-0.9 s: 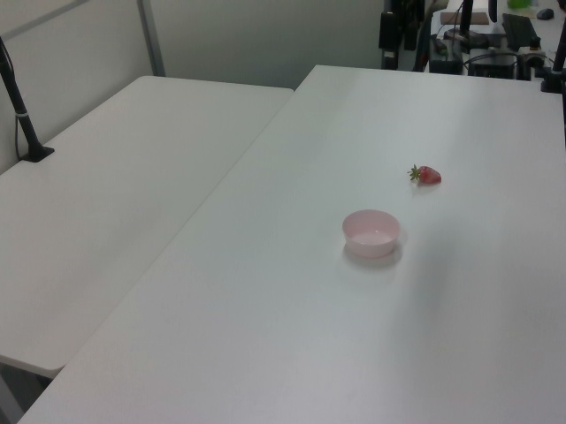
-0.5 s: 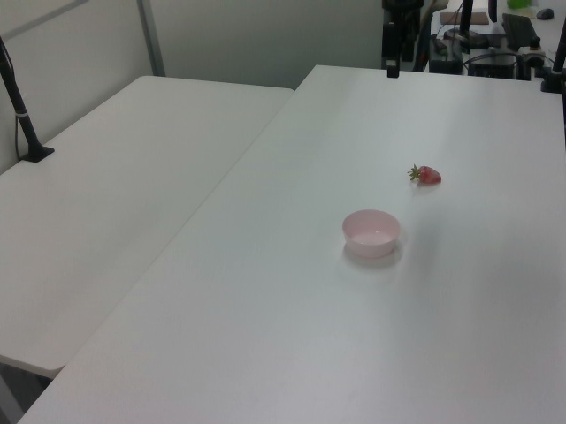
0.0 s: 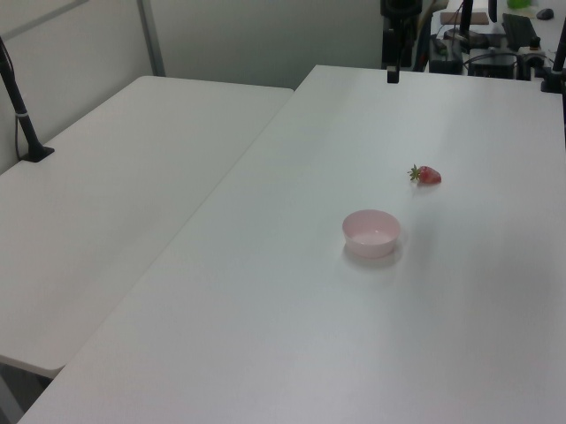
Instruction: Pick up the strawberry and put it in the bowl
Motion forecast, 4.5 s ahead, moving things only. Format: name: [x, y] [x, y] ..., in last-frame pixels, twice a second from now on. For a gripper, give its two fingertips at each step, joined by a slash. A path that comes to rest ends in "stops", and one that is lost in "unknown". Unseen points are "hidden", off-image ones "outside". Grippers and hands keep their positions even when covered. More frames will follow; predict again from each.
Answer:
red strawberry: [426, 176] [426, 176] [426, 176] [426, 176] [427, 178] [409, 150] [389, 155] [375, 211] [372, 234] [373, 239]
gripper: [406, 69]/[394, 83] [409, 95]/[403, 111] [424, 139]/[426, 158] [428, 164]/[432, 183] [427, 176]/[430, 186] [416, 159]/[418, 168] [385, 142]/[384, 151] [380, 212]/[379, 224] [366, 191]/[358, 217] [411, 79]/[394, 97]

